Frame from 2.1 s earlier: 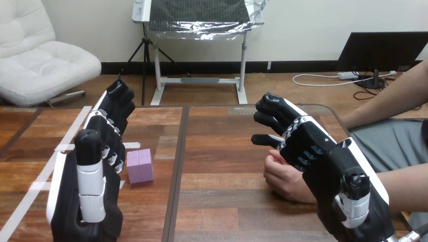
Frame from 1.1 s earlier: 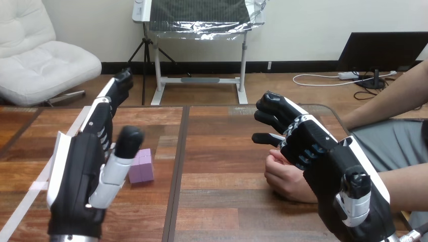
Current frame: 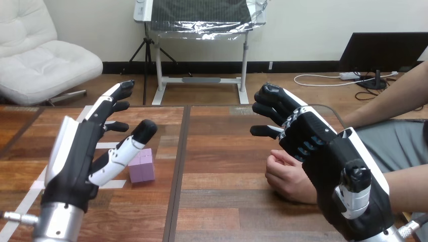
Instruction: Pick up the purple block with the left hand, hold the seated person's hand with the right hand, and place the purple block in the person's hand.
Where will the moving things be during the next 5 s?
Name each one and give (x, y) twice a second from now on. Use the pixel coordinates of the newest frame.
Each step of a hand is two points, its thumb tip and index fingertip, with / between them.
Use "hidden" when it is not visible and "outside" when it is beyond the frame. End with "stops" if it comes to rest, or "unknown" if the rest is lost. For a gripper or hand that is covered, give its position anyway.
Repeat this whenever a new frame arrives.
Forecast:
left robot hand: (152, 124)/(132, 82) (153, 123)/(130, 85) (152, 124)/(128, 92) (156, 129)/(132, 99) (160, 135)/(138, 106) (163, 140)/(142, 113) (166, 146)/(145, 120) (169, 153)/(148, 127) (169, 160)/(148, 132) (164, 174)/(142, 142) (159, 181)/(142, 144)
right robot hand: (359, 170)/(263, 86) (359, 169)/(264, 87) (359, 169)/(265, 89) (359, 168)/(265, 90) (360, 168)/(266, 90) (360, 168)/(265, 90) (360, 169)/(265, 90) (360, 169)/(265, 90) (361, 170)/(265, 90) (363, 171)/(268, 91) (368, 172)/(273, 89)

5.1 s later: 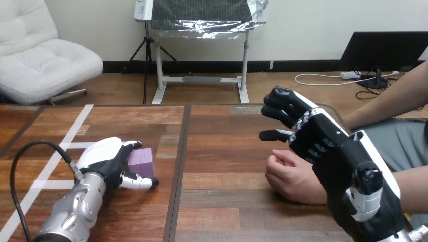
purple block: (140, 166) (140, 166) (140, 166) (140, 166) (140, 166) (141, 166) (142, 166) (142, 167) (146, 165) (148, 167) (151, 174)
left robot hand: (158, 182)/(142, 144) (156, 185)/(142, 145) (154, 185)/(143, 148) (154, 185)/(143, 148) (151, 181)/(141, 148) (152, 178)/(141, 148) (152, 178)/(141, 148) (154, 180)/(141, 149) (159, 176)/(144, 148) (162, 179)/(146, 149) (166, 187)/(148, 157)
right robot hand: (369, 172)/(274, 89) (372, 172)/(277, 90) (375, 174)/(278, 88) (375, 174)/(278, 88) (375, 174)/(278, 87) (375, 174)/(277, 87) (375, 173)/(277, 88) (355, 173)/(272, 89) (323, 174)/(267, 94) (296, 178)/(267, 109) (283, 187)/(271, 126)

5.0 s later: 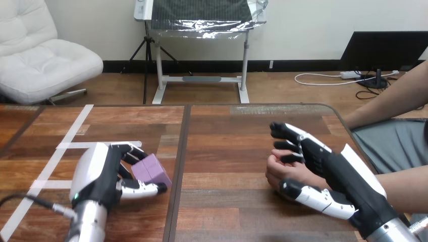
purple block: (151, 174) (156, 178) (157, 168) (159, 152) (161, 127) (160, 106) stops
left robot hand: (166, 187)/(148, 157) (172, 193)/(151, 161) (174, 183)/(149, 150) (177, 168)/(148, 133) (181, 144)/(148, 106) (184, 126)/(150, 79) (184, 126)/(148, 77) (183, 127)/(146, 78) stops
right robot hand: (283, 187)/(271, 126) (285, 190)/(279, 136) (295, 186)/(291, 135) (304, 175)/(305, 125) (314, 154)/(319, 102) (330, 126)/(340, 66) (330, 136)/(341, 74) (326, 158)/(335, 94) (323, 179)/(330, 114) (325, 188)/(326, 126) (326, 193)/(323, 134)

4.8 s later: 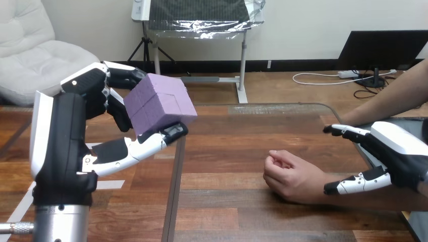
purple block: (160, 106) (159, 106) (158, 105) (156, 105) (153, 104) (151, 103) (149, 102) (147, 101) (146, 101) stops
left robot hand: (186, 128)/(147, 77) (185, 129)/(146, 78) (184, 128)/(144, 77) (182, 126)/(142, 75) (179, 125)/(138, 74) (178, 125)/(136, 73) (176, 124)/(134, 72) (174, 124)/(132, 71) (173, 124)/(129, 70) stops
right robot hand: (325, 190)/(324, 130) (328, 199)/(322, 140) (330, 205)/(319, 148) (335, 212)/(319, 158) (338, 214)/(322, 162) (337, 215)/(324, 165) (336, 217)/(326, 168) (332, 216)/(327, 171) (326, 214)/(326, 172) (322, 214)/(324, 172) (322, 219)/(323, 171)

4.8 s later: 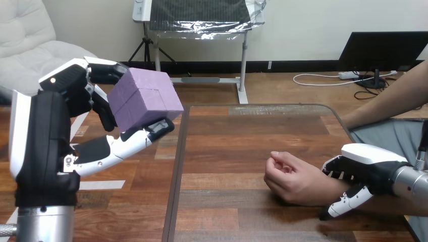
purple block: (145, 101) (142, 100) (142, 96) (141, 93) (140, 91) (142, 91) (148, 94) (156, 99) (167, 108) (178, 116) (187, 121)
left robot hand: (172, 124)/(129, 70) (169, 122)/(125, 68) (169, 120)/(125, 65) (169, 117)/(125, 62) (167, 115)/(122, 61) (167, 113)/(122, 62) (171, 114)/(128, 67) (177, 119)/(139, 76) (186, 126)/(153, 87) (195, 132)/(166, 97) (202, 136)/(178, 104)
right robot hand: (320, 217)/(323, 171) (324, 223)/(323, 171) (330, 226)/(324, 172) (332, 227)/(324, 172) (328, 225)/(322, 173) (325, 224)/(321, 173) (324, 223)/(321, 172) (324, 221)/(321, 170) (322, 215)/(320, 163) (319, 207)/(318, 155) (316, 198)/(316, 145)
human hand: (272, 153)/(277, 165) (271, 154)/(277, 166) (272, 154)/(278, 165) (272, 155)/(278, 167) (271, 159)/(277, 171) (271, 162)/(277, 174) (271, 163)/(278, 175) (271, 160)/(271, 173) (272, 151)/(256, 168) (274, 139)/(243, 164) (275, 125)/(232, 162)

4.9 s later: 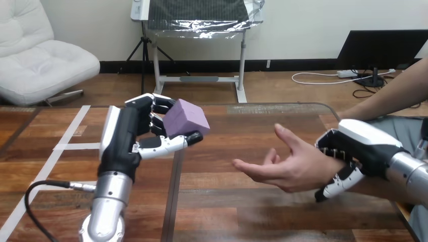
purple block: (186, 120) (192, 123) (198, 125) (207, 127) (225, 124) (244, 117) (246, 117) (249, 119) (251, 119) stops
left robot hand: (201, 136)/(177, 103) (207, 137)/(183, 106) (213, 139)/(189, 109) (221, 140)/(197, 111) (239, 137)/(215, 108) (258, 130)/(235, 101) (260, 129)/(237, 100) (262, 132)/(240, 102) (265, 131)/(244, 102) (269, 128)/(251, 100) (274, 119)/(262, 99)
right robot hand: (316, 198)/(316, 146) (314, 196)/(314, 144) (312, 194)/(312, 143) (308, 192)/(309, 141) (298, 187)/(300, 136) (287, 178)/(291, 126) (286, 176)/(292, 124) (288, 178)/(292, 125) (287, 179)/(293, 126) (284, 178)/(291, 125) (278, 175)/(287, 122)
human hand: (276, 125)/(233, 162) (271, 125)/(230, 162) (267, 124)/(227, 161) (262, 122)/(223, 161) (254, 115)/(217, 155) (250, 102)/(224, 142) (251, 101)/(225, 141) (253, 103)/(227, 141) (256, 104)/(228, 141) (258, 103)/(229, 140) (259, 106)/(230, 139)

